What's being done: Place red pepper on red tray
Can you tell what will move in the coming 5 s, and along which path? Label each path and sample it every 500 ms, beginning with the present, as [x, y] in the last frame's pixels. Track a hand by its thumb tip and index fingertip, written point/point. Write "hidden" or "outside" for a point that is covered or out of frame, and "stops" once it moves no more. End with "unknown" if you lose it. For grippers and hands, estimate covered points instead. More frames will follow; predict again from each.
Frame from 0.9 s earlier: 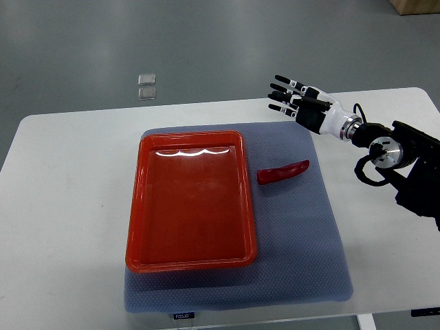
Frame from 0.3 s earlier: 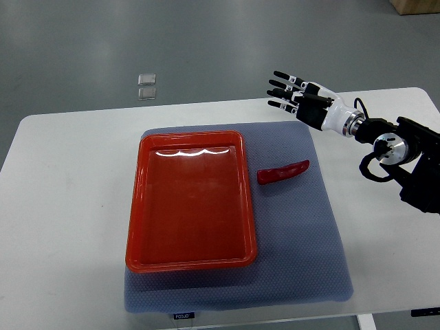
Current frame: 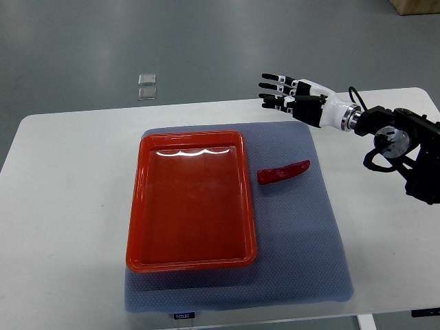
red pepper: [283, 173] [283, 173] [283, 173] [283, 173] [282, 172] [280, 170] [280, 168] [269, 144] [231, 157] [205, 177] [208, 192]
black and white robot hand: [264, 100]/[263, 76] [267, 125]/[254, 89] [293, 173]/[259, 143] [287, 181]/[256, 151] [282, 183]/[258, 160] [282, 179]/[264, 165] [284, 175]/[268, 164] [274, 151]/[257, 139] [237, 162]/[220, 152] [211, 182]/[194, 173] [212, 188]/[188, 168]

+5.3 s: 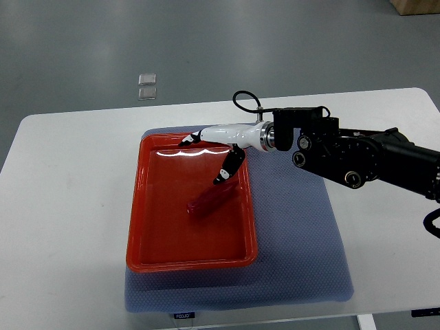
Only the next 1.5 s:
black and white robot hand: [214, 182]/[179, 144] [230, 118]/[225, 77] [243, 109]/[250, 85] [254, 98]/[261, 85]

